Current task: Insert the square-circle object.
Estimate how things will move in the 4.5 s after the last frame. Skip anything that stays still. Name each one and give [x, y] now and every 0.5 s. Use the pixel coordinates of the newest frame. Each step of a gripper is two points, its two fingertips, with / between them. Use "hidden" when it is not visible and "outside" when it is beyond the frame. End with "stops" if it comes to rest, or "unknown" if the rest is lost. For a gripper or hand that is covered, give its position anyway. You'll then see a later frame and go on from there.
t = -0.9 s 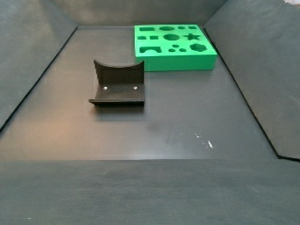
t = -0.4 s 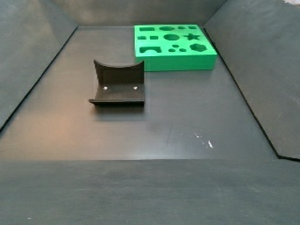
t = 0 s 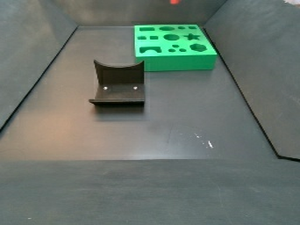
red square-circle peg: [175, 0] [175, 3] [180, 8] [185, 9] [189, 11] [190, 13] [190, 14] [190, 17] [189, 20] [189, 23]
robot gripper: outside outside [186, 3]/[181, 0] [191, 5]/[187, 2] [194, 8]/[190, 4] [195, 11]/[191, 7] [195, 12]/[192, 8] [194, 17]/[191, 13] [192, 21]/[189, 16] [193, 24]/[190, 20]

